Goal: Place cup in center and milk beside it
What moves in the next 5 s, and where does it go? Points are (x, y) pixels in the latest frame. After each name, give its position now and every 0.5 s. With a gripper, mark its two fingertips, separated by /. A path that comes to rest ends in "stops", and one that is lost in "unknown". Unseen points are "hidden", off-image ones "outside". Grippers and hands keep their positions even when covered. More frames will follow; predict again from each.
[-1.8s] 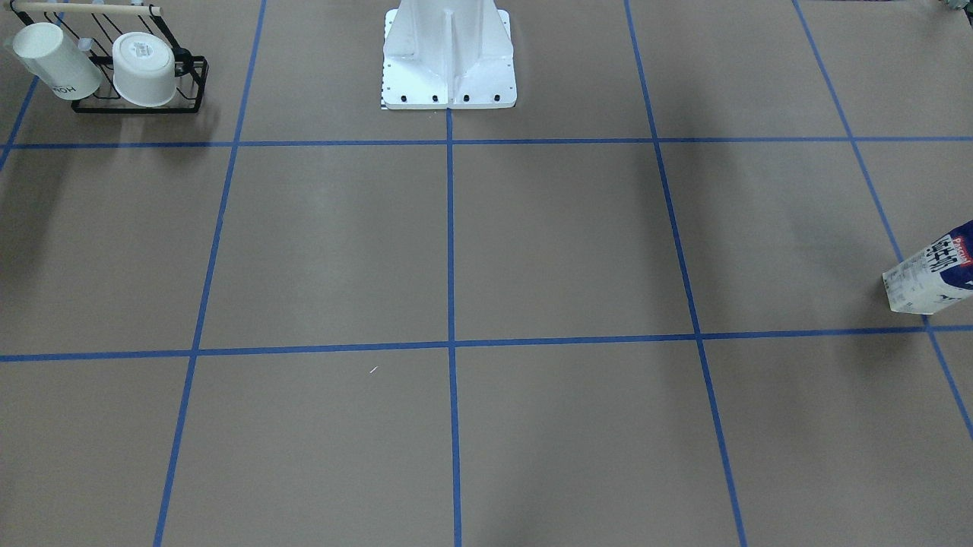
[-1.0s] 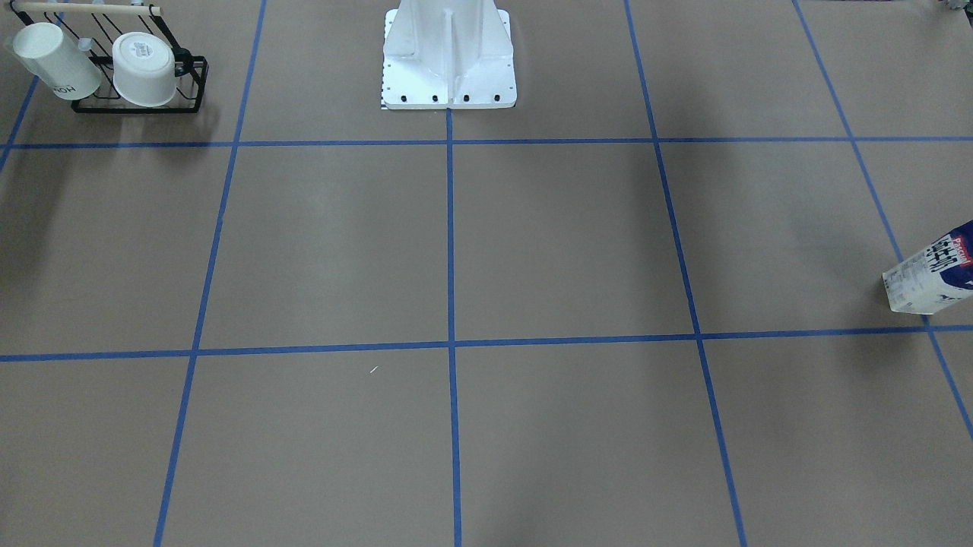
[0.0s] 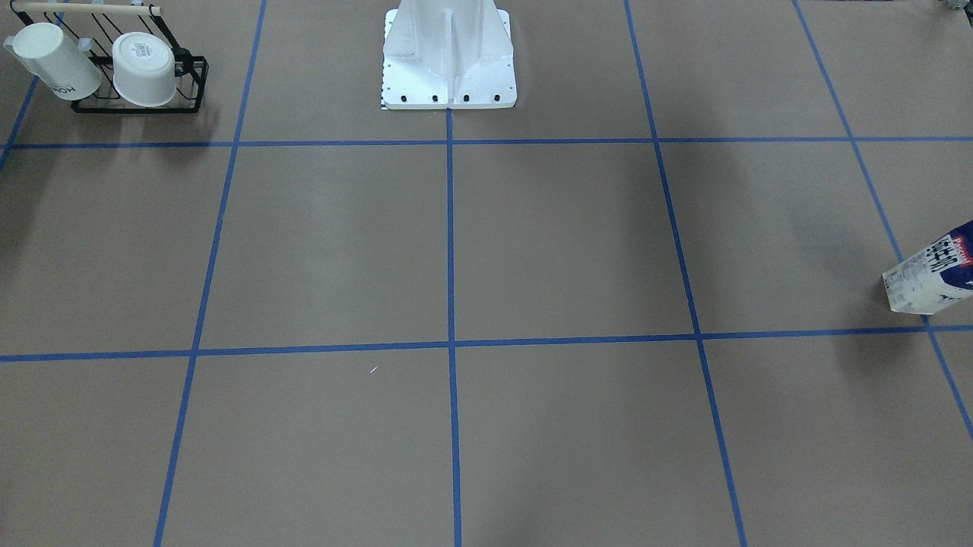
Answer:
white cup: hidden hidden hidden hidden hidden hidden (2, 258) (109, 251) (262, 240) (416, 230) (460, 228)
robot's right gripper: outside outside outside outside outside outside outside (52, 252)/(49, 252) (318, 244)/(316, 244) (436, 210)/(434, 209) (444, 211)/(440, 209)

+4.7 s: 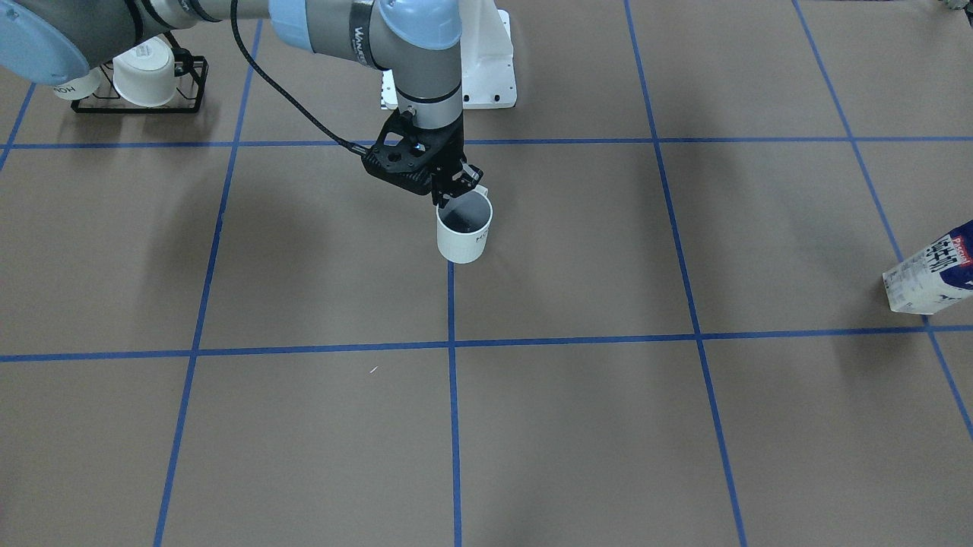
white cup: (464, 226) (458, 229) (452, 231) stops
blue and white milk carton: (938, 272) (938, 272) (938, 272) (938, 272) (938, 272) (938, 272) (938, 272) (938, 272) (927, 269) (914, 266) (900, 263)
robot's left gripper: outside outside outside outside outside outside outside outside outside/(971, 256) (960, 243)/(957, 241) (960, 239)/(957, 237)
robot's right gripper: (442, 206)/(440, 205) (446, 220)/(438, 217) (445, 218)/(407, 206) (269, 255)/(197, 245) outside outside outside outside outside outside outside

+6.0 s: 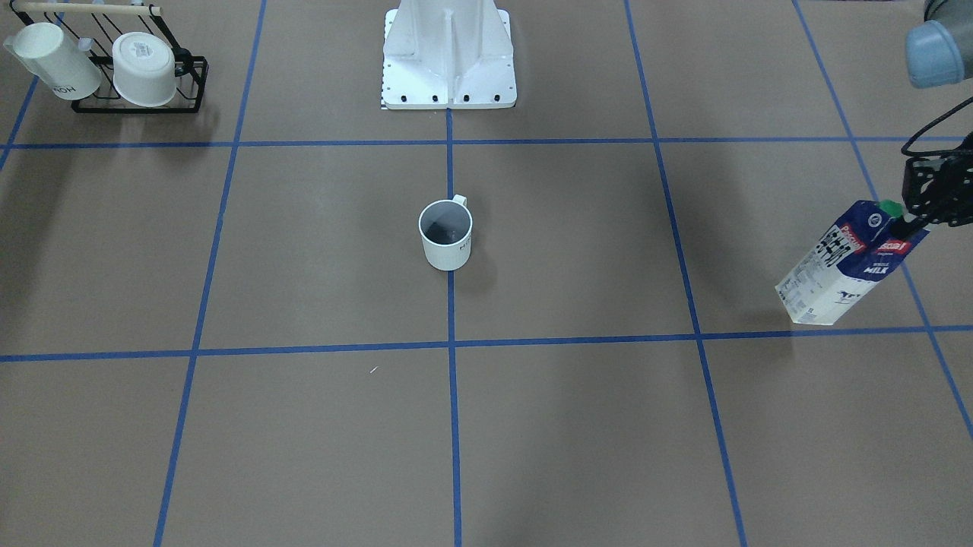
blue and white milk carton: (848, 263) (750, 261) (613, 247) (532, 231) (518, 220) (504, 210) (500, 219) (495, 227) stops
robot's left gripper: (895, 237)/(892, 236) (772, 237)/(769, 236) (597, 220)/(595, 219) (534, 199)/(531, 199) (513, 182)/(510, 181) (511, 180)/(509, 180) (516, 184)/(506, 182) (537, 185)/(488, 170) (684, 236)/(619, 210) outside/(947, 231) outside

